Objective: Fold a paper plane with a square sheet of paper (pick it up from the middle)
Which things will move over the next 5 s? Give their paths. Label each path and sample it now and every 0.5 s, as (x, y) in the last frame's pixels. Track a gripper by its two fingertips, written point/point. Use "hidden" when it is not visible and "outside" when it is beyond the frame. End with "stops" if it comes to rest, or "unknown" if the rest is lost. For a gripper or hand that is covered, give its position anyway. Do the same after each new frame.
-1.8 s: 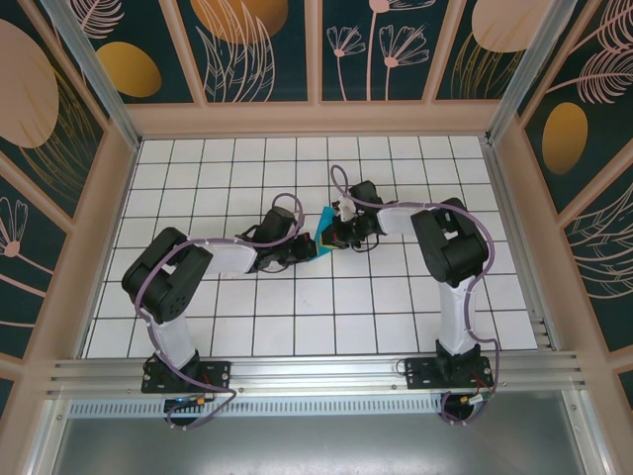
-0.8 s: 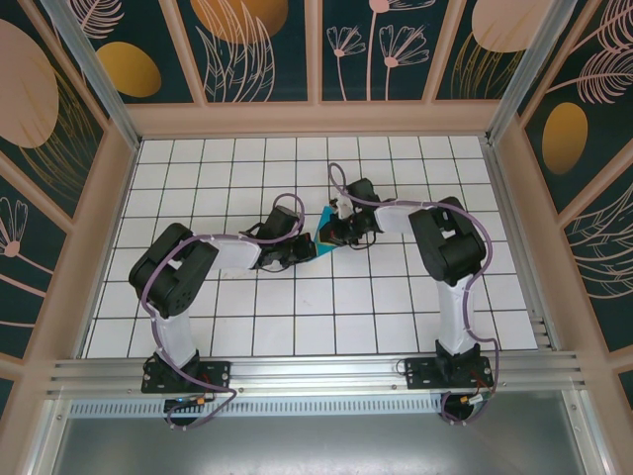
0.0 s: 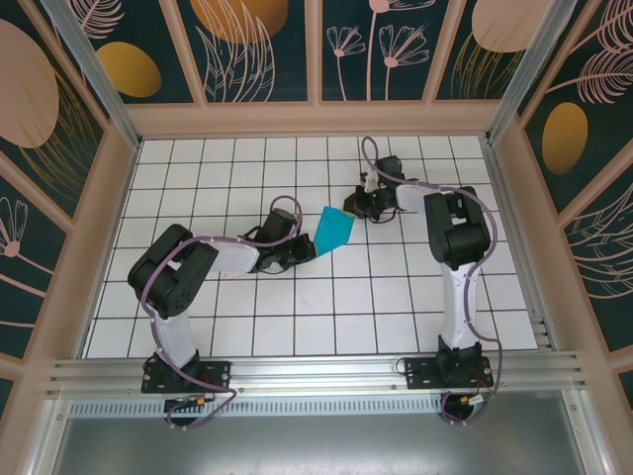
blue folded paper: (331, 231) (331, 231) (331, 231) (331, 231) (331, 231) (331, 231) (331, 231) (330, 231) (329, 231) (326, 221) (322, 204)
robot's left gripper: (313, 254)/(313, 254) (313, 254)/(314, 254) (313, 254)/(314, 254) (313, 254)/(313, 254) (312, 255)/(312, 255) (311, 250)/(317, 248) (307, 223)/(319, 219) (284, 227)/(305, 219) (275, 227)/(300, 216) (270, 220)/(296, 208) (282, 219)/(302, 206)
robot's right gripper: (344, 210)/(344, 210) (330, 216)/(330, 216) (320, 240)/(320, 240) (323, 235)/(324, 235) (339, 213)/(340, 214) (354, 203)/(359, 206) (339, 217)/(347, 223) (336, 220)/(343, 227) (330, 225)/(336, 231) (324, 222)/(326, 223) (324, 205)/(325, 205)

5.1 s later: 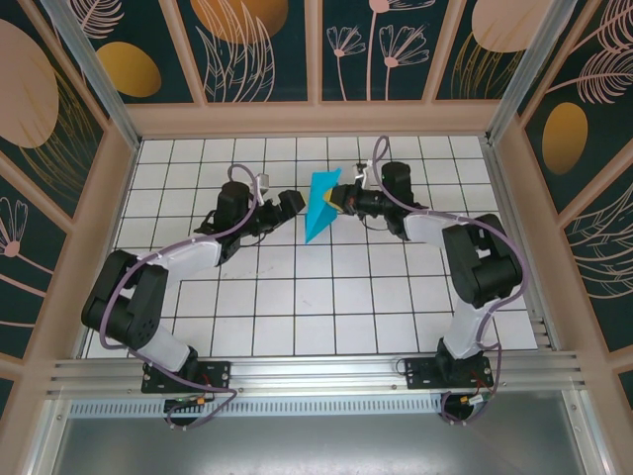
blue folded paper: (321, 201) (316, 192) (312, 190) (307, 189) (303, 187) (296, 202) (291, 214) (291, 214) (293, 215) (309, 225) (322, 231)
robot's left gripper: (287, 214)/(305, 201) (298, 208)/(309, 196) (305, 205)/(308, 198) (307, 201)/(307, 199) (296, 195)/(297, 195) (271, 202)/(273, 202) (290, 209)/(310, 207) (234, 205)/(264, 191) (224, 215)/(253, 199) (230, 213)/(259, 198) (242, 214)/(269, 200)
robot's right gripper: (324, 197)/(324, 197) (320, 187)/(320, 187) (319, 187)/(319, 188) (319, 188)/(319, 189) (345, 181)/(355, 192) (359, 190)/(375, 201) (360, 205)/(375, 215) (300, 219)/(309, 221) (287, 227)/(295, 228) (320, 246)/(327, 243) (326, 246)/(334, 247)

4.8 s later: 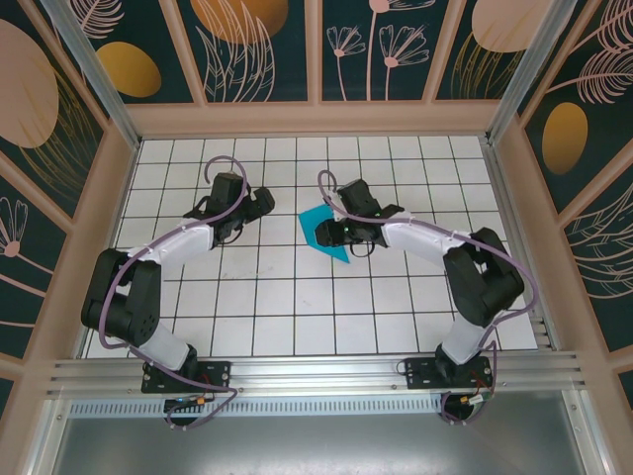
robot's left gripper: (237, 213)/(265, 199) (254, 216)/(277, 202) (280, 231)/(296, 216) (302, 243)/(315, 231) (310, 242)/(320, 232) (318, 239)/(323, 235) (321, 236)/(321, 236) (322, 232)/(323, 232) (322, 232)/(323, 232) (321, 230)/(322, 230) (310, 226)/(316, 220)
robot's right gripper: (319, 237)/(328, 236) (327, 237)/(335, 239) (330, 237)/(337, 240) (336, 235)/(342, 239) (337, 235)/(342, 239) (337, 235)/(342, 239) (340, 222)/(355, 225) (336, 249)/(351, 241) (328, 246)/(339, 238) (328, 239)/(335, 234) (327, 237)/(329, 236)

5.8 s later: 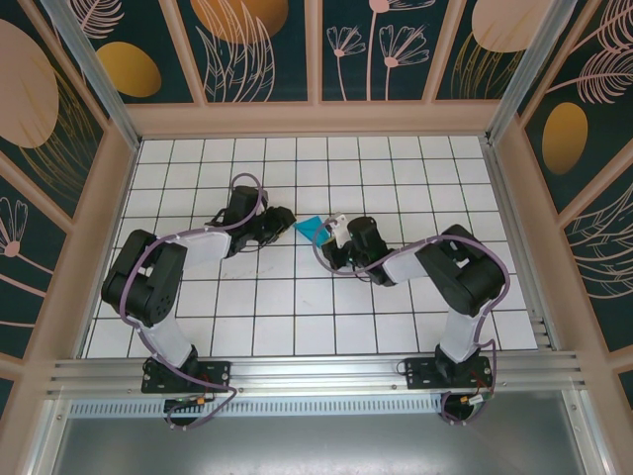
robot's left gripper: (288, 226)/(294, 219) (294, 230)/(300, 224) (304, 231)/(308, 227) (306, 234)/(309, 231) stops

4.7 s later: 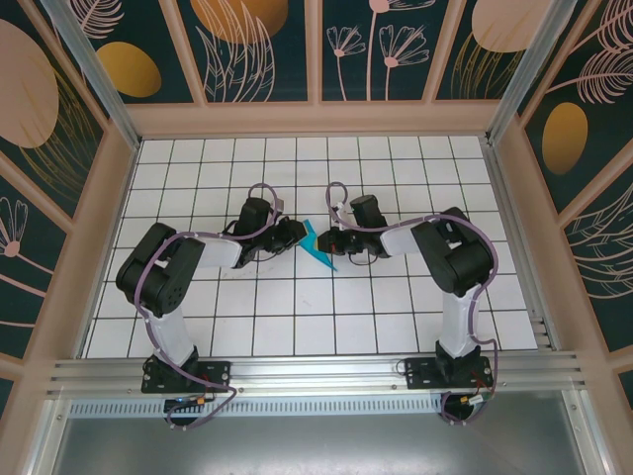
robot's left gripper: (305, 234)/(307, 232) (306, 236)/(308, 234) (305, 238)/(307, 237) (303, 240)/(305, 239) (303, 239)/(305, 238) (299, 243)/(301, 242) (298, 245)/(300, 244) (298, 245)/(299, 244) (298, 244)/(300, 242) (306, 241)/(309, 239) (306, 248)/(308, 246)
robot's right gripper: (316, 246)/(316, 246) (316, 247)/(317, 247) (313, 247)/(315, 247) (313, 251)/(313, 251) (312, 251)/(313, 252) (311, 252)/(313, 252) (310, 251)/(313, 252) (313, 253)/(317, 254) (319, 261)/(319, 261) stops

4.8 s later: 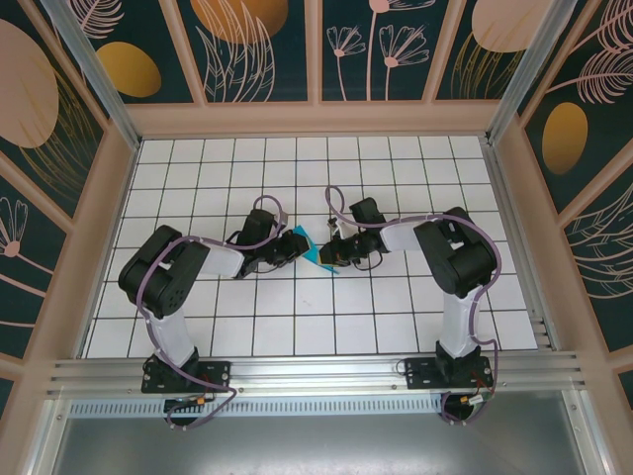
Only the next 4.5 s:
robot's right gripper: (318, 262)/(320, 262) (318, 262)/(320, 262) (321, 261)/(324, 262) (325, 266)/(327, 267) (326, 267)/(326, 267) (324, 265)/(325, 265) (324, 265)/(325, 265) (323, 264)/(325, 265) (328, 266)/(329, 267) (328, 251)/(331, 251)

